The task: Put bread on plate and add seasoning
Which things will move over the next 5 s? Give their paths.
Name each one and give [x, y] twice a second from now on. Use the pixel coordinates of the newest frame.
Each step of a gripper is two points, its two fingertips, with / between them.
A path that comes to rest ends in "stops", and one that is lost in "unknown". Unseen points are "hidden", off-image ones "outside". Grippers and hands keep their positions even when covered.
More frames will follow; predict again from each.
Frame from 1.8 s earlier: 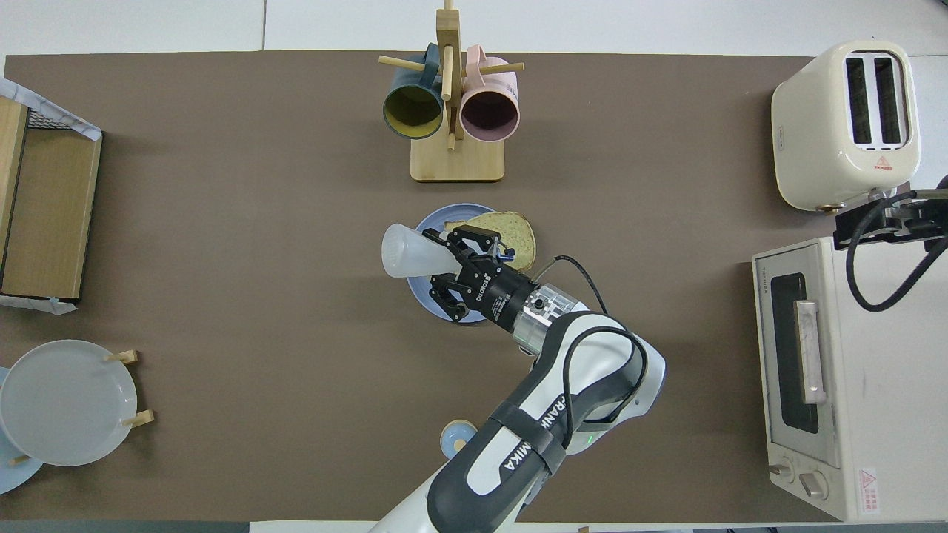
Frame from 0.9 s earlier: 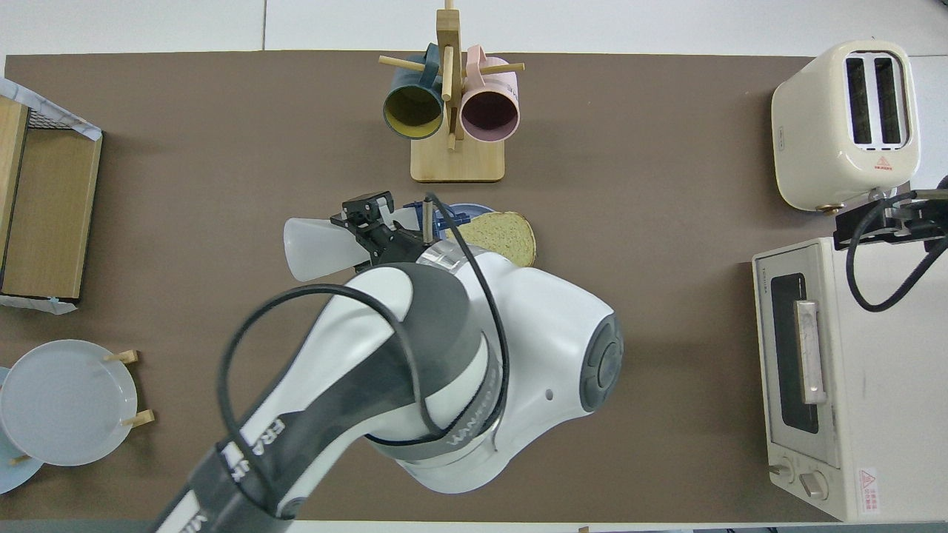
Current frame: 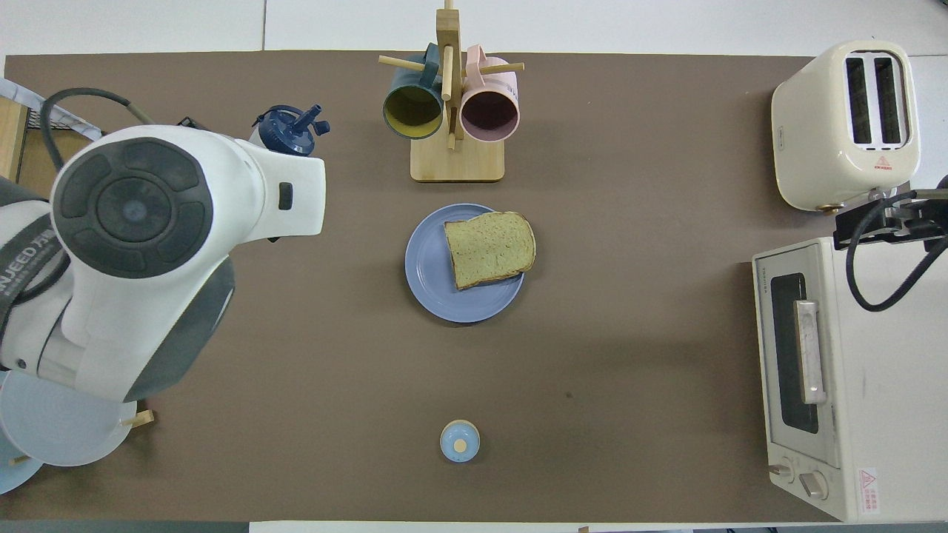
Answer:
seasoning bottle with blue cap: [255, 166] [233, 150] [236, 145] [257, 157] [268, 158] [279, 161] [289, 164] [290, 166] [290, 170] [291, 176] [292, 178]
robot's left gripper: [257, 189]/[230, 162] [242, 165]/[213, 146] [262, 159]/[231, 149] [286, 158]/[257, 154] [289, 151]/[262, 149] [301, 156]/[276, 154] [310, 161]/[286, 158] [311, 164]/[287, 160] [315, 169]/[282, 164] [321, 183]/[271, 176] [315, 198]/[264, 190]

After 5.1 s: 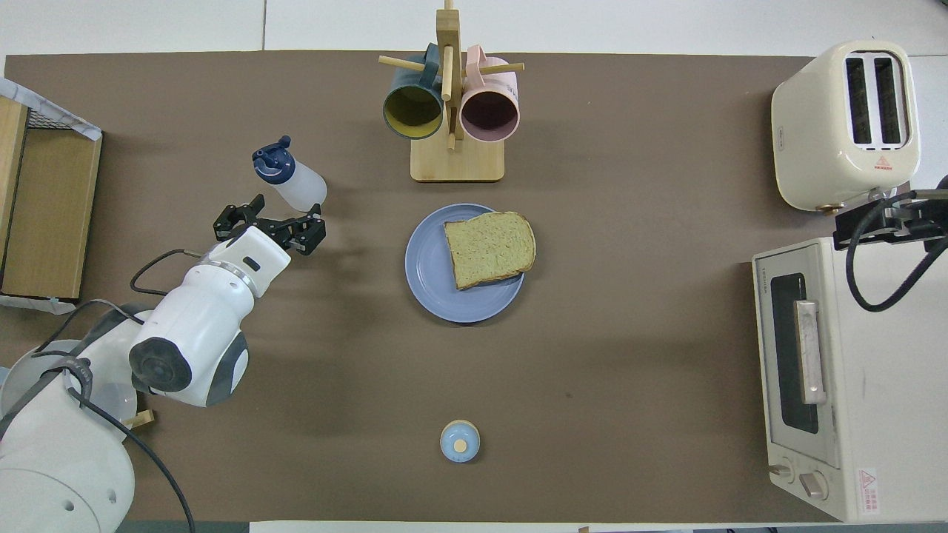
robot's left gripper: [314, 206]/[262, 198] [343, 242]/[291, 228] [385, 252]/[333, 237] [383, 220]/[321, 209] [352, 202]/[281, 197] [254, 217]/[177, 207] [131, 247]/[51, 233] [130, 261]/[51, 247] [104, 262]/[22, 256] [67, 252]/outside [98, 255]/[19, 255]

